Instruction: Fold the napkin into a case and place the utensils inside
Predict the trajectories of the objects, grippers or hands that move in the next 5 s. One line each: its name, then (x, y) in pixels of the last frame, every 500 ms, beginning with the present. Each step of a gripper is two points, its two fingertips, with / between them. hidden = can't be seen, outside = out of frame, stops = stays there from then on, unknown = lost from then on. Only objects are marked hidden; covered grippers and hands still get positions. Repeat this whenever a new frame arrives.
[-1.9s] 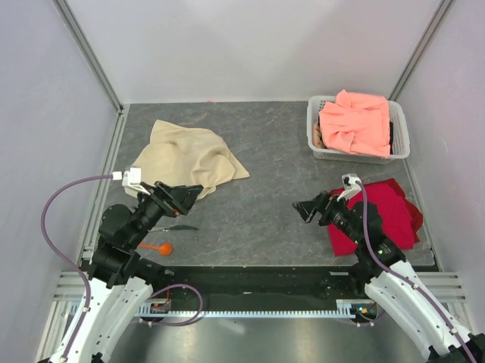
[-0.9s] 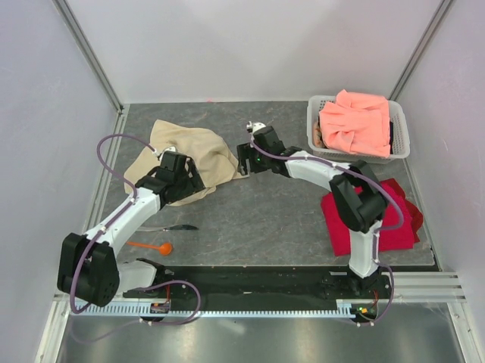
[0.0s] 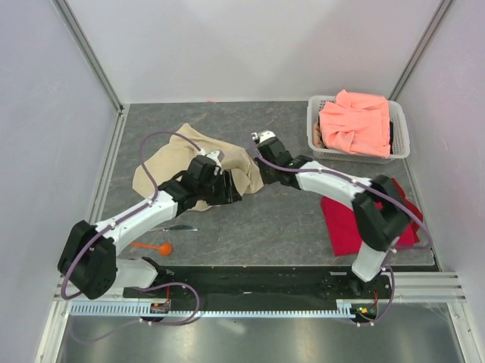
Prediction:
beige cloth napkin: (195, 166) (200, 174) (208, 176) (249, 171) (269, 172) (260, 180) (251, 189) (249, 191) (248, 188) (244, 186) (243, 186)
robot's left gripper: (229, 199)/(241, 198) (232, 202)/(250, 202) (236, 194)/(239, 194) (247, 163)/(247, 163) (234, 160)/(234, 160) (209, 128)/(213, 127) (204, 152)/(213, 150) (218, 176)/(230, 177) (220, 173)/(220, 173) (155, 131)/(169, 127) (194, 165)/(201, 163)
robot's right gripper: (264, 176)/(264, 176) (271, 184)/(271, 184) (275, 173)/(275, 173) (302, 113)/(302, 113) (344, 103)/(344, 103) (270, 96)/(270, 96) (262, 118)/(283, 115) (273, 158)/(285, 156) (279, 169)/(285, 169) (285, 170)/(289, 170) (270, 149)/(278, 149)

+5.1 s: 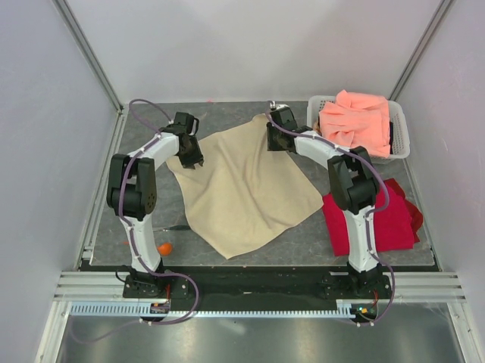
beige cloth napkin: (243, 186) (244, 179) (245, 173) (244, 170) (244, 169) (244, 169) (244, 169) (244, 169) (248, 163) (246, 160) (246, 158)
robot's left gripper: (195, 167)/(202, 165) (199, 155)/(204, 152) (199, 142)/(206, 137) (185, 170)/(185, 170) (187, 215)/(187, 215) (187, 221)/(187, 221) (186, 230)/(186, 230) (205, 190)/(205, 190) (212, 171)/(212, 171) (196, 177)/(201, 175) (181, 203)/(189, 197)
robot's right gripper: (270, 147)/(275, 146) (282, 147)/(282, 147) (287, 138)/(293, 138) (257, 149)/(271, 147) (272, 162)/(287, 160) (273, 165)/(288, 164) (274, 170)/(290, 168) (272, 175)/(288, 173) (285, 170)/(303, 169) (296, 181)/(310, 182) (309, 200)/(319, 200)

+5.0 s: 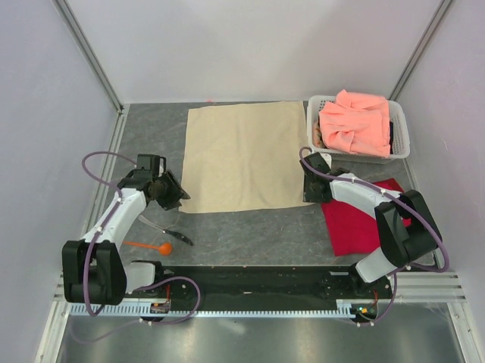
beige cloth napkin: (246, 158) (246, 158) (246, 158) (246, 158) (246, 158) (239, 158) (222, 157) (220, 169) (230, 189) (233, 165) (234, 174)
robot's left gripper: (181, 203)/(189, 197) (176, 206)/(184, 198) (174, 217)/(182, 209) (176, 216)/(184, 209) (180, 211)/(187, 205) (181, 206)/(181, 206) (143, 143)/(143, 143) (102, 112)/(102, 112) (171, 112)/(171, 112) (176, 113)/(176, 113) (167, 132)/(167, 132)
robot's right gripper: (309, 200)/(319, 200) (310, 199)/(314, 200) (312, 199)/(312, 199) (310, 198)/(310, 198) (310, 198)/(310, 198) (309, 196)/(309, 196) (313, 138)/(313, 138) (340, 96)/(340, 96) (287, 113)/(287, 113) (283, 113)/(283, 113) (295, 128)/(295, 128)

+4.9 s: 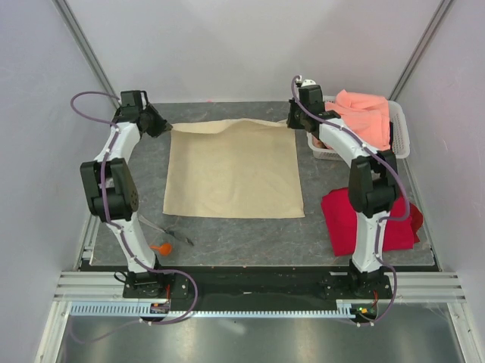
beige cloth napkin: (233, 170) (236, 182) (236, 187) (237, 192) (237, 193) (235, 186) (233, 180) (234, 183) stops
robot's left gripper: (171, 127)/(171, 127) (173, 171)/(173, 171) (164, 179)/(164, 179) (165, 195)/(165, 195) (164, 195)/(164, 195) (170, 202)/(170, 202) (164, 192)/(164, 192) (159, 192)/(159, 192) (163, 199)/(163, 199) (166, 204)/(166, 204) (167, 205)/(167, 205)
robot's right gripper: (290, 122)/(290, 122) (298, 165)/(298, 165) (301, 180)/(301, 180) (297, 211)/(297, 211) (295, 203)/(295, 203) (289, 184)/(289, 184) (293, 170)/(293, 170) (295, 181)/(295, 181) (297, 197)/(297, 197) (297, 205)/(297, 205) (297, 205)/(297, 205)

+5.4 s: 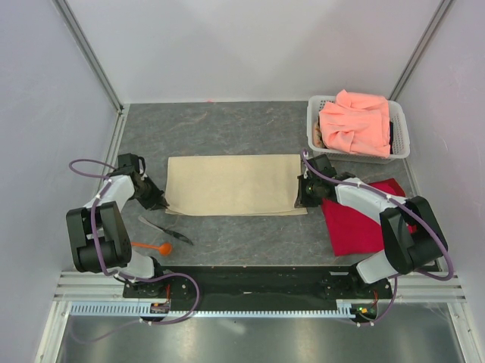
robot's left gripper: (166, 206)/(167, 205) (169, 193)/(171, 191) (176, 201)/(176, 200) (176, 202)/(177, 202) (177, 201)/(177, 201) (177, 201)/(177, 201) (180, 204)/(180, 204) (180, 199)/(181, 197) (184, 165)/(184, 165) (173, 164)/(174, 164) (202, 158)/(203, 157)
robot's right gripper: (296, 205)/(297, 205) (297, 200)/(307, 200) (297, 205)/(303, 205) (298, 208)/(301, 208) (301, 208)/(301, 208) (305, 206)/(305, 206) (307, 208)/(307, 208) (302, 198)/(315, 197) (282, 160)/(291, 160) (284, 169)/(297, 168) (295, 177)/(304, 177)

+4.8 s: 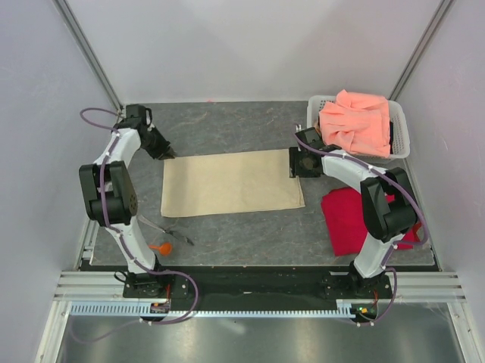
beige cloth napkin: (231, 183) (231, 183) (232, 183) (233, 183) (238, 184) (248, 184) (244, 185) (236, 186) (231, 188) (228, 190) (226, 190)
robot's left gripper: (175, 157)/(177, 155) (214, 179)/(216, 178) (222, 179)/(224, 179) (227, 178)/(229, 177) (241, 186)/(242, 186) (256, 187)/(256, 187) (254, 182)/(255, 182) (219, 193)/(219, 193) (213, 194)/(213, 194) (202, 201)/(202, 201) (203, 201)/(203, 201)
robot's right gripper: (293, 176)/(306, 175) (294, 181)/(302, 181) (297, 182)/(300, 182) (298, 181)/(298, 181) (304, 176)/(304, 176) (298, 167)/(298, 167) (284, 160)/(284, 160) (245, 162)/(245, 162) (226, 170)/(226, 170) (215, 176)/(215, 176) (203, 178)/(203, 178)

